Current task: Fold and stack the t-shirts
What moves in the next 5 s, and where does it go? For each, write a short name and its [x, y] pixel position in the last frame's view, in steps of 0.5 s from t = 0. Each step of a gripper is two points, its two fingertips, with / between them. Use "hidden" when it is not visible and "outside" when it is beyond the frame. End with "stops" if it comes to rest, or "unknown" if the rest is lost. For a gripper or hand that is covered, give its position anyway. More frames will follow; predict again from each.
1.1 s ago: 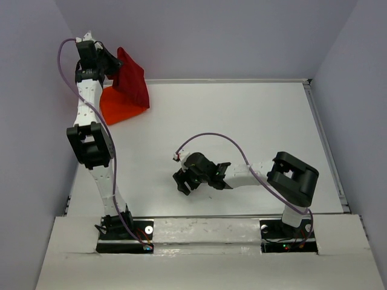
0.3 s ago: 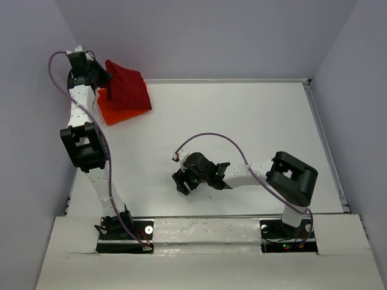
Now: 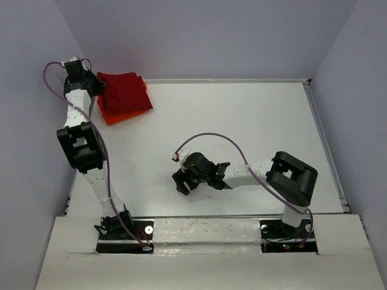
robot's left gripper: [104, 87]/[104, 87] [99, 99]/[105, 94] [94, 103]/[106, 92] [120, 85]/[130, 76] [127, 102]/[129, 94] [128, 89]/[128, 89] [131, 96]/[131, 96] [130, 98]/[132, 88] [130, 94]/[131, 83] [126, 60]/[138, 53] [148, 98]/[166, 96]
robot's right gripper: [177, 191]/[185, 181] [177, 191]/[185, 181] [176, 191]/[185, 181] [176, 192]/[184, 181] [175, 192]/[183, 181] [174, 191]/[182, 181] [174, 191]/[182, 181] [174, 191]/[182, 181] [174, 191]/[182, 181] [174, 191]/[182, 181] [185, 161]/[198, 152]

